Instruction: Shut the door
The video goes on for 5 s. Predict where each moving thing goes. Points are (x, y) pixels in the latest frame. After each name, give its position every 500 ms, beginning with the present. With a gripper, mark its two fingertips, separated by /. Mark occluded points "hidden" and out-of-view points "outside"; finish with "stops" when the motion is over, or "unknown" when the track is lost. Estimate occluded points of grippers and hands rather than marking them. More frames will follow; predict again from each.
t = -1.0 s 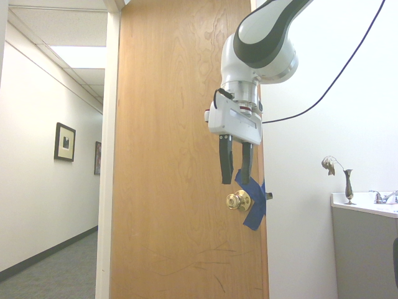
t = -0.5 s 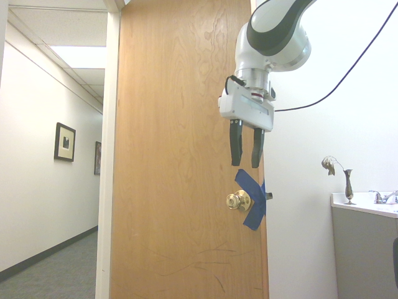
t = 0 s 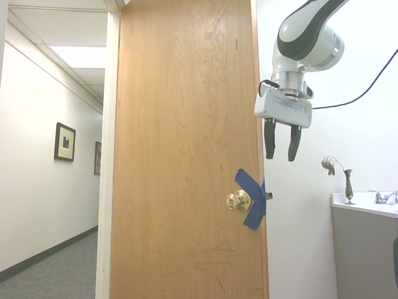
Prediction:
wooden door: (188, 149) (188, 149) (188, 149) (180, 150) (165, 151) (150, 153) (143, 153) (137, 153) (125, 153) (94, 153) (62, 153)
robot gripper: (269, 158)/(291, 160) (293, 164)/(320, 166) (291, 169)/(316, 169) (282, 174)/(305, 173) (267, 178)/(290, 177) (253, 182)/(275, 181) (220, 171)/(243, 171) (187, 160)/(211, 161) (156, 148)/(181, 150) (129, 133)/(155, 136) (103, 118)/(130, 122)

